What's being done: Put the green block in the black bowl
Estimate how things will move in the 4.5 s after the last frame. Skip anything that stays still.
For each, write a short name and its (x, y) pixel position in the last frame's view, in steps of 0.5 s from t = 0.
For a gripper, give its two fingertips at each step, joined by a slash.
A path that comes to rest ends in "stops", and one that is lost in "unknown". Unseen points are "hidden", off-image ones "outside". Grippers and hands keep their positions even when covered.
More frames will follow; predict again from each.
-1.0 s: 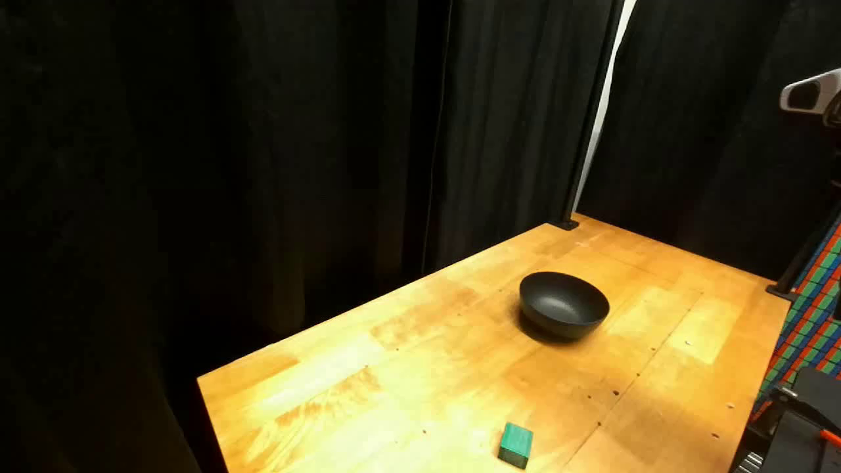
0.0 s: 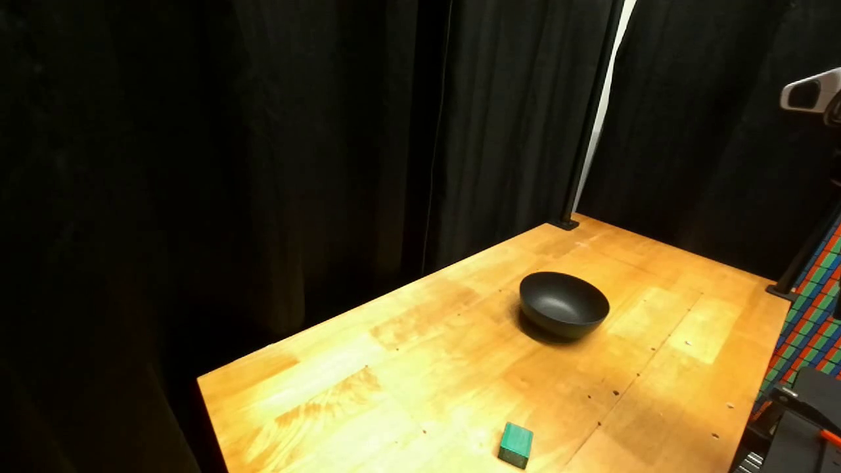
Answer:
green block: (515, 445) (515, 445) (515, 445) (515, 445) (515, 445) (515, 445) (515, 445) (523, 413) (541, 344) (562, 303)
gripper: outside outside (823, 276)/(808, 318) (718, 341)/(690, 386) (628, 406)/(597, 461) (561, 407)/(527, 455) (539, 430)/(506, 471) (526, 444)/(506, 466) (549, 361)/(527, 377) (578, 285)/(554, 295)

